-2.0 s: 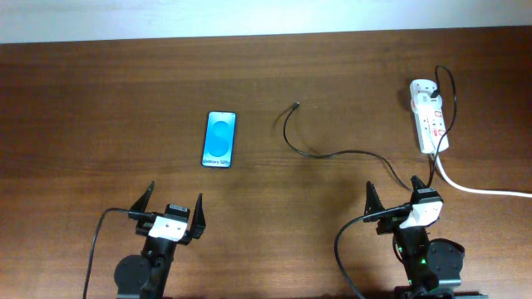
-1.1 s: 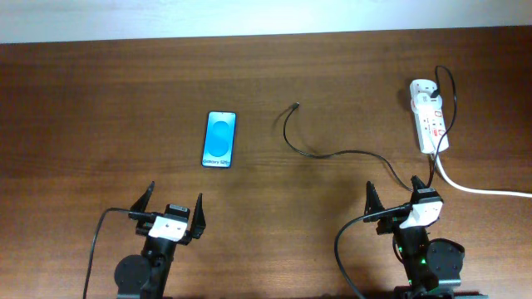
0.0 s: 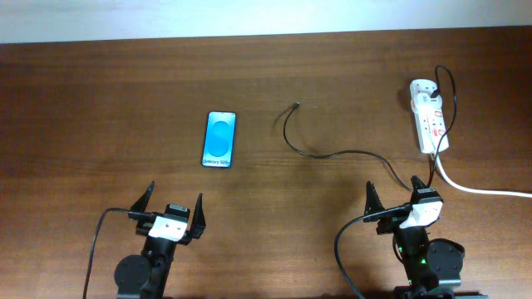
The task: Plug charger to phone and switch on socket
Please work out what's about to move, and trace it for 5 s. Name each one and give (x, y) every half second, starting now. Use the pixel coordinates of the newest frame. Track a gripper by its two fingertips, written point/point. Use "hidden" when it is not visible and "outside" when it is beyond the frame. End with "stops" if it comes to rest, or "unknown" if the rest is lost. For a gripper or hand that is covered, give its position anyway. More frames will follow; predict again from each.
robot's left gripper: (154, 184)/(199, 195) (154, 184)/(199, 195) (154, 184)/(199, 195) (154, 184)/(199, 195) (154, 184)/(199, 195) (151, 179)/(197, 189) (166, 175)/(210, 192) (177, 125)/(217, 142) (185, 81)/(221, 89) (195, 104)/(232, 105) (203, 138)/(238, 137)
robot's right gripper: (370, 182)/(412, 177) (370, 182)/(412, 177) (370, 182)/(412, 177) (370, 182)/(412, 177) (370, 182)/(412, 177) (366, 184)/(408, 176) (356, 189)/(396, 174) (357, 176)/(398, 160) (363, 133)/(405, 122) (355, 133)/(393, 125) (355, 135)/(393, 127)

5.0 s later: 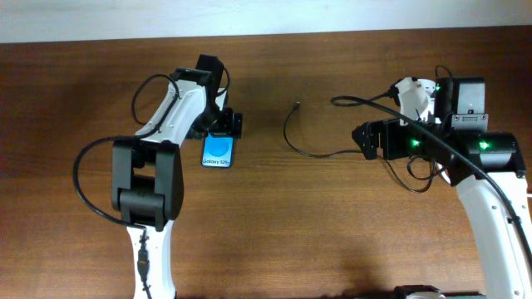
blue-screen Galaxy phone: (219, 140) (220, 140) (222, 137) (223, 126) (225, 114) (225, 111) (247, 111) (259, 107) (255, 112) (250, 124) (252, 138)
robot's left gripper: (203, 138)/(238, 137) (201, 141)/(236, 141) (211, 140)/(238, 142) (214, 134)/(241, 135) (214, 112)/(242, 113) (210, 117)/(235, 104) (248, 128)/(262, 99) (260, 120)/(270, 89) (247, 129)/(259, 100) (253, 135)/(268, 108) (254, 135)/(268, 108)
robot's right gripper: (355, 135)/(393, 127) (355, 136)/(393, 129) (355, 136)/(392, 129) (354, 137)/(392, 130) (354, 134)/(392, 128) (340, 122)/(373, 128) (320, 112)/(352, 120) (321, 108)/(353, 117) (294, 107)/(323, 113) (256, 120)/(273, 123) (260, 126)/(266, 127)

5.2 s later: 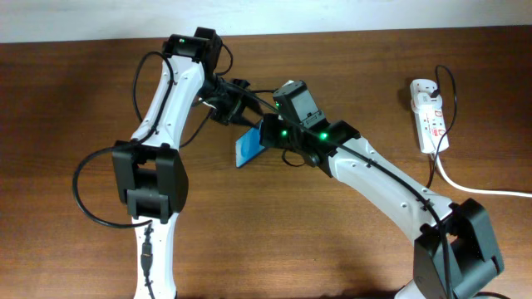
blue-screen Galaxy phone: (254, 143) (269, 117) (304, 38) (298, 15) (287, 21) (280, 18) (231, 46) (230, 72) (230, 83) (230, 83) (232, 79)
robot's left gripper: (257, 129)/(266, 112) (256, 113)/(260, 108) (264, 73)/(268, 59) (283, 29)/(285, 10) (285, 15)/(286, 5) (285, 7)/(285, 6) (234, 39)/(234, 39) (239, 69)/(239, 68) stops
robot's right gripper: (263, 128)/(265, 128) (291, 111)/(291, 111) (336, 40)/(336, 40) (318, 31)/(318, 32) (304, 38)/(304, 38) (299, 39)/(299, 43) (305, 86)/(333, 103) (296, 101)/(312, 112) (283, 105)/(292, 113) (284, 108)/(292, 115) (307, 106)/(307, 106)

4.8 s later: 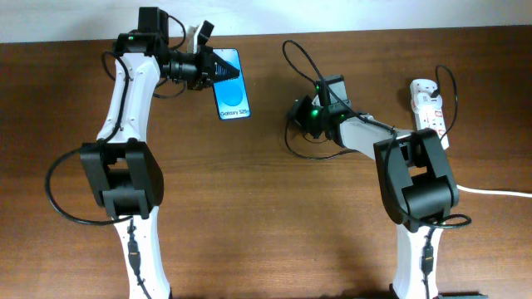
blue-screen Galaxy phone: (230, 84) (234, 71) (239, 66) (245, 64) (248, 64) (251, 65) (254, 66) (247, 87) (247, 126) (251, 133) (250, 133)
black charger cable: (379, 155) (387, 158) (359, 154) (355, 154) (353, 154) (354, 154) (356, 154) (356, 157) (362, 161) stops
robot's left gripper: (238, 73)/(238, 72) (244, 58)/(244, 58) (249, 53)/(249, 52) (257, 50)/(257, 49) (259, 52)/(259, 51) (262, 52)/(262, 51) (265, 53)/(265, 52) (255, 70)/(256, 69) (255, 121)/(256, 120) (248, 127)/(266, 119) (199, 110)/(224, 106)
robot's right gripper: (288, 114)/(288, 114) (312, 116)/(312, 116) (260, 131)/(260, 131) (248, 128)/(249, 128) (249, 125)/(249, 125) (255, 121)/(255, 121) (258, 120)/(258, 120) (287, 108)/(294, 114) (298, 129)/(309, 135) (299, 129)/(310, 135) (308, 134)/(321, 140)

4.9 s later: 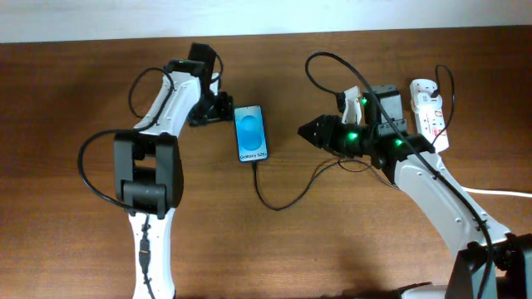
robot's left gripper: (210, 124)/(234, 120) (197, 75)/(227, 73) (195, 73)/(232, 74) stops
robot's right gripper: (300, 130)/(312, 136) (366, 101)/(388, 107) (489, 105)/(510, 127) (445, 104)/(476, 126) (441, 111)/(469, 135) (438, 113)/(465, 137) (434, 118)/(462, 142) (469, 70)/(525, 86) (421, 103)/(476, 100) (372, 180)/(421, 164) (371, 184)/(417, 173)

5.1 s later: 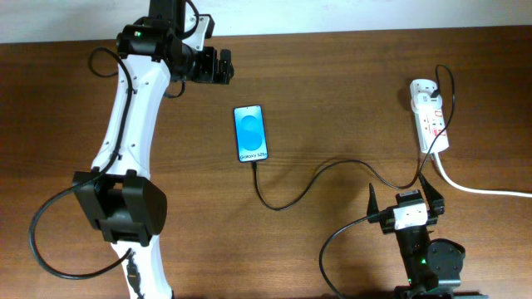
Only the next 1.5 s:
robot's left gripper: (194, 72)/(232, 73) (185, 102)/(224, 113) (152, 189)/(196, 194) (149, 187)/(194, 192)

